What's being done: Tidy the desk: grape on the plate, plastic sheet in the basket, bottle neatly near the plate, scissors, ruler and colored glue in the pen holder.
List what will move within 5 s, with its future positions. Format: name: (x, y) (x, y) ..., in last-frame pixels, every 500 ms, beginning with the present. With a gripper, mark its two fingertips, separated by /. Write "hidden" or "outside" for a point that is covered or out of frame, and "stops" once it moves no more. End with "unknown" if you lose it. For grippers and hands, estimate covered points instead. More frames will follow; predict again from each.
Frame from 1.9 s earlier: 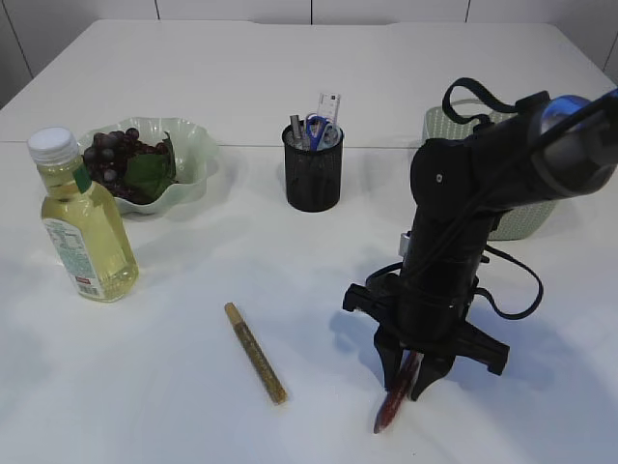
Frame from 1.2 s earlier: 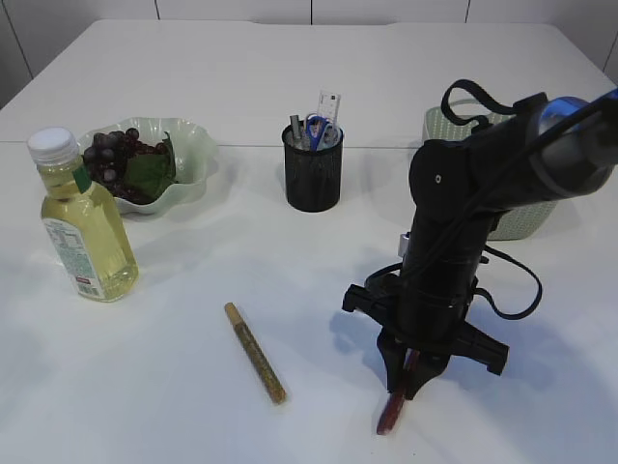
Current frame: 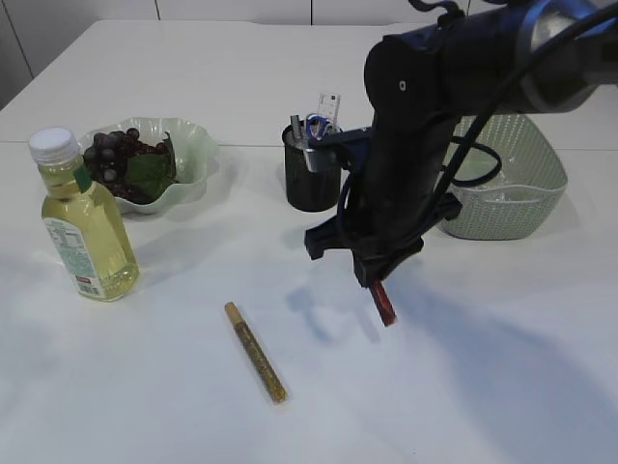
red glitter glue pen: (372, 280) (342, 198) (313, 116) (309, 93) (313, 88) (317, 82) (316, 95) (309, 158) stops
robot's left gripper: outside outside outside outside outside/(25, 150) (16, 111)/(44, 117) (18, 107)/(46, 113) (18, 107)/(46, 113) (16, 111)/(44, 117) outside/(15, 175) outside
robot's right gripper: (366, 279)/(379, 274) (352, 228)/(364, 223) (310, 137)/(322, 132) (297, 80)/(308, 77) (290, 72)/(301, 69) (315, 92)/(325, 89) (315, 95)/(325, 92) (308, 113)/(331, 105) (308, 93)/(337, 85) (328, 111)/(357, 111) (244, 137)/(276, 134)

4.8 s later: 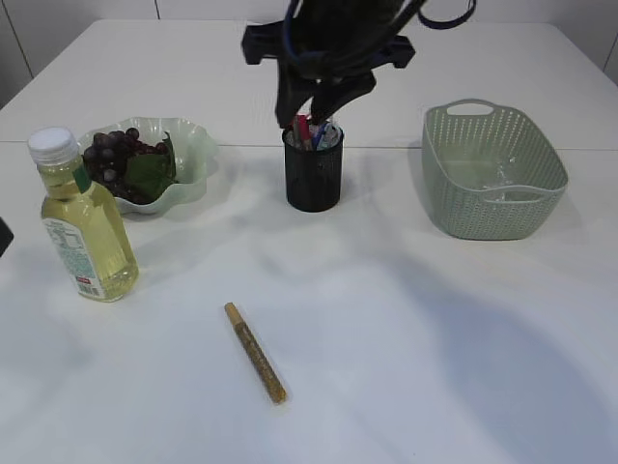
robot's right gripper: (289, 118)/(319, 117) (225, 194)/(258, 188) (204, 292)/(236, 281) (220, 327)/(250, 314) (226, 345)/(255, 333) (234, 339)/(263, 327) (237, 341)/(266, 329) (237, 342)/(265, 331) (239, 348)/(267, 336) (241, 350)/(269, 338) (249, 346)/(263, 340)

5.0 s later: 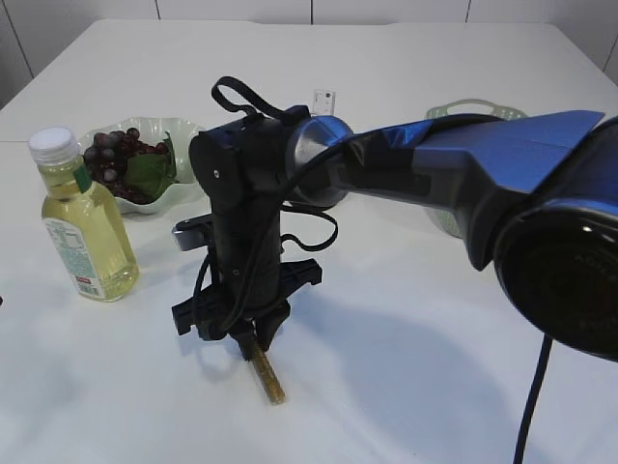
gold glitter glue pen: (257, 353) (257, 352) (261, 342) (260, 299) (265, 262) (279, 192) (291, 95) (306, 50) (314, 92) (321, 133) (325, 158)
robot's left gripper: outside outside outside outside outside outside outside outside/(3, 249) outside/(7, 238) outside/(10, 235) outside/(11, 232)
robot's right gripper: (249, 346)/(263, 340) (251, 345)/(262, 341) (258, 340)/(268, 335) (257, 292)/(267, 287) (262, 267)/(272, 260) (278, 213)/(286, 204) (297, 49)/(306, 43) (295, 52)/(303, 48) (307, 76)/(315, 72) (307, 87)/(315, 83) (304, 105)/(333, 93)

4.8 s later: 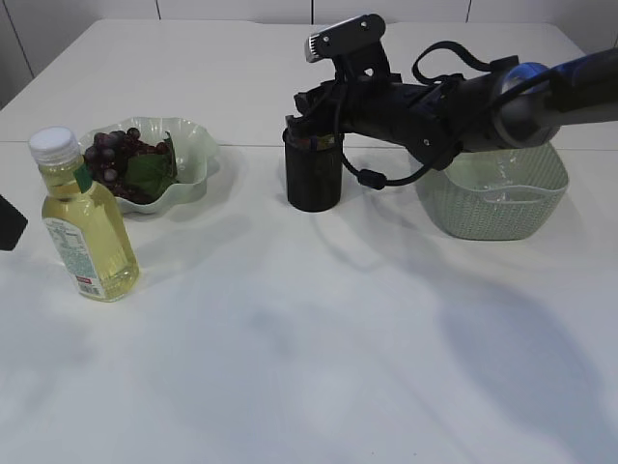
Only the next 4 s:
robot's left gripper: outside/(11, 233) outside/(12, 231) (71, 121)/(97, 116) outside/(7, 54) outside stops
robot's right gripper: (305, 102)/(328, 91) (314, 66)/(348, 54) (367, 45)/(416, 36) (410, 62)/(466, 48) (600, 114)/outside outside stops

